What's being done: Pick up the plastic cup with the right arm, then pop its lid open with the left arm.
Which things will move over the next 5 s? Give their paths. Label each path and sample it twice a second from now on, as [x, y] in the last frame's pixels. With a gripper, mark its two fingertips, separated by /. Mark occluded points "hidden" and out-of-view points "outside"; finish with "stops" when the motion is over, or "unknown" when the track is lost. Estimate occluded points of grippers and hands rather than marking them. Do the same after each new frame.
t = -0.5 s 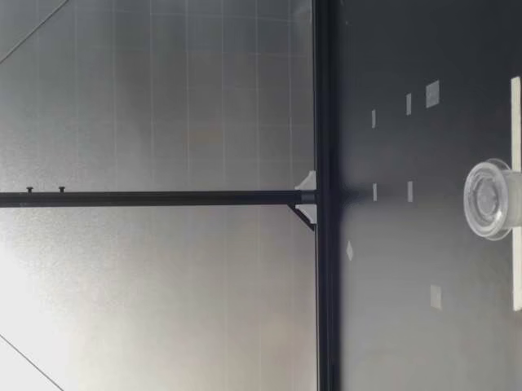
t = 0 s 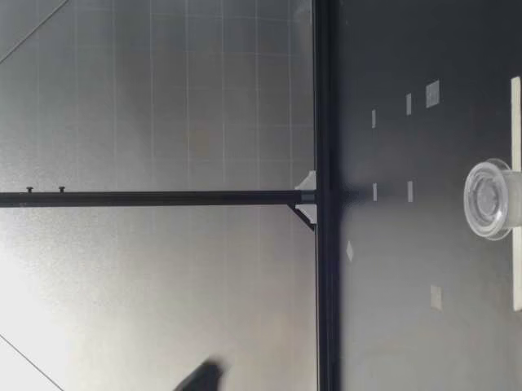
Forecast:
clear plastic cup with lid: [495, 200] [495, 200] [495, 200] [495, 199] [494, 199] [497, 197] [500, 189] [453, 171] [246, 134] [223, 173] [288, 170]
left gripper: [219, 365]/[209, 361] [316, 312]/[305, 307] [414, 259]/[401, 252] [479, 229]/[466, 222] [494, 232]/[482, 226] [494, 237]/[482, 230] [486, 242]/[475, 234] [442, 249]/[445, 244] [259, 255]/[329, 261] [147, 231]/[257, 224] [147, 228]/[255, 223]
right gripper: outside outside outside [511, 144]/[487, 142] [519, 165]/[497, 160] [519, 176]/[492, 168] [520, 175]/[494, 166] [476, 165]/[453, 156] [279, 136]/[272, 130] [258, 181]/[251, 173] [337, 182]/[325, 176]

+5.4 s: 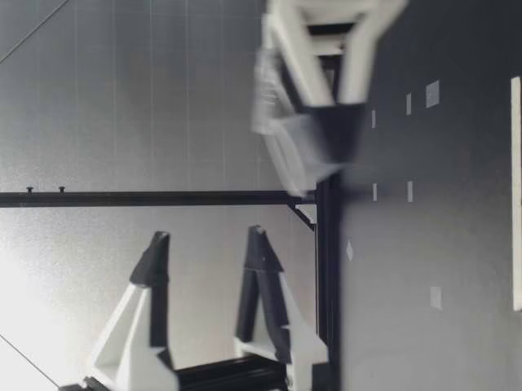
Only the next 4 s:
clear plastic cup with lid: [294, 138] [156, 87] [179, 109] [185, 111] [187, 112] [189, 112] stops
left gripper: [162, 232]/[257, 226] [175, 248]/[198, 238] [176, 248]/[195, 238] [177, 247]/[196, 238] [179, 247]/[198, 237] [182, 246]/[199, 237] [183, 246]/[200, 237] stops
right gripper: [341, 162]/[331, 159] [183, 121]/[195, 135] [208, 145]/[217, 153] [214, 146]/[223, 155] [217, 146]/[225, 155] [219, 146]/[227, 155] stops

